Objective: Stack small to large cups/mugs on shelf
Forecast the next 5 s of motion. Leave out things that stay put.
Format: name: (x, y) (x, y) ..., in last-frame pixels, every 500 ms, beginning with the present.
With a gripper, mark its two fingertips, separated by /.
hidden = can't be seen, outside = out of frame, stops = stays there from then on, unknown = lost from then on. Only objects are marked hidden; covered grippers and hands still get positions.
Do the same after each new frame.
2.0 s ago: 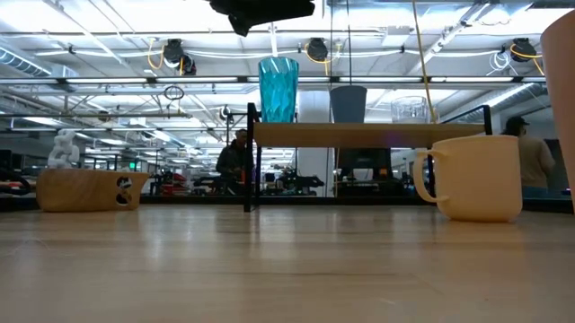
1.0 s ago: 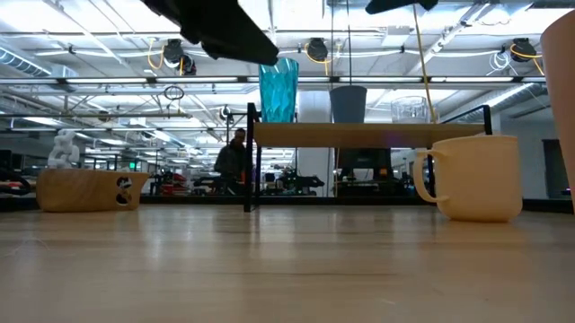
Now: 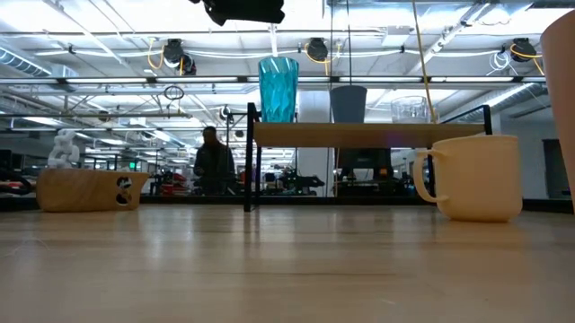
tall pink cup: (568, 121) (568, 121) (568, 121) (568, 121) (567, 121) (562, 112) (544, 67) (503, 42) (439, 13) (402, 3) (389, 9)
robot's right gripper: outside outside outside/(561, 0) (571, 23)/(528, 50) outside/(558, 89) (568, 90)/(566, 91) (531, 30)/(531, 31) (503, 5)/(503, 5) outside outside outside

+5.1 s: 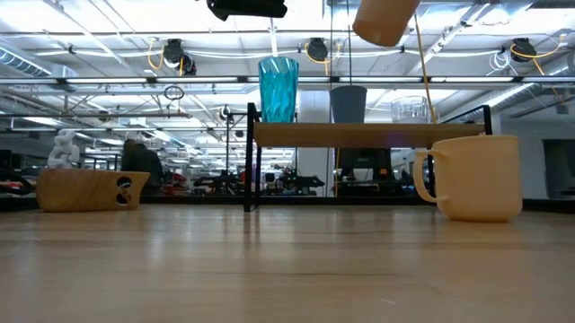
tall pink cup: (387, 11) (373, 6) (358, 2) (355, 2) (344, 1) (337, 1) (324, 4) (313, 6) (307, 5) (299, 3) (293, 2)
robot's left gripper: (285, 13)/(282, 3) (280, 20)/(278, 13) (280, 20)/(278, 12) (280, 20)/(279, 12) outside outside outside outside (289, 2)/(305, 14) (292, 0)/(302, 9) outside/(303, 3)

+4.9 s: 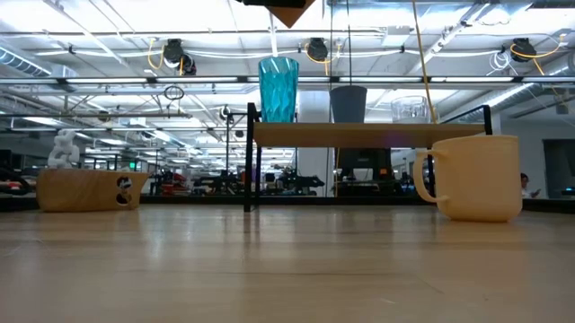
tall pink cup: (294, 2) (291, 1) hidden hidden hidden hidden hidden hidden hidden hidden (317, 0)
robot's left gripper: outside/(303, 3) outside outside outside outside outside outside outside outside outside outside

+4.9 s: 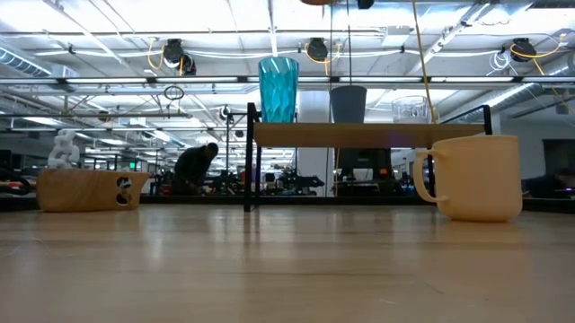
tall pink cup: (316, 0) (322, 1) (326, 2) (338, 1) (317, 4) (296, 18) (278, 40) (270, 59) (270, 68) (272, 76) (274, 83)
robot's left gripper: outside outside outside outside outside outside (262, 17)/(262, 17) (254, 36)/(253, 36) (258, 55)/(258, 55) (261, 65)/(260, 65) (264, 65)/(259, 65)
robot's right gripper: outside outside outside outside outside outside/(340, 15) outside/(349, 31) (348, 0)/(350, 33) outside/(351, 31) outside/(352, 28) outside/(352, 28)

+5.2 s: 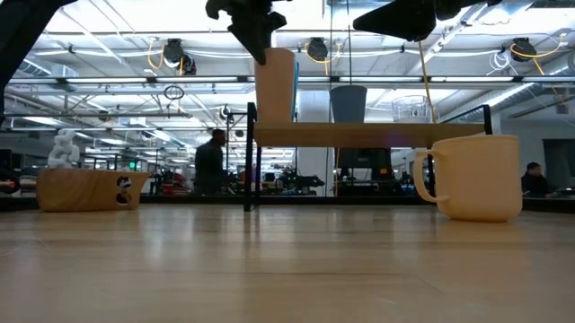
robot's left gripper: (267, 64)/(262, 64) (272, 63)/(264, 63) (277, 40)/(268, 41) outside outside outside (182, 8)/outside (139, 60)/(138, 51) (107, 92)/(110, 89) (83, 107)/(87, 107) (81, 102)/(86, 102)

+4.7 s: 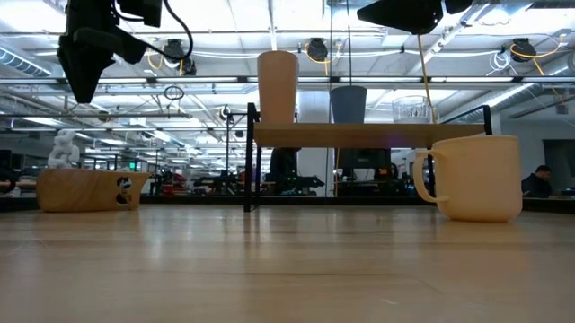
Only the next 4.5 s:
wooden cup with two-hole handle: (89, 190) (89, 190) (89, 190) (89, 190) (89, 190) (89, 190) (89, 190) (89, 190) (97, 188) (110, 137)
robot's left gripper: (81, 103)/(86, 103) (82, 101)/(87, 101) (78, 131)/(82, 132) (84, 149)/(89, 151) (74, 167)/(79, 170) (74, 167)/(78, 170) (75, 166)/(77, 169) (75, 179)/(80, 185) (88, 185)/(88, 186) (96, 136)/(96, 136)
robot's right gripper: outside/(357, 19) outside/(357, 19) outside/(357, 19) outside/(357, 18) outside/(357, 18) outside/(357, 22) outside/(359, 36) stops

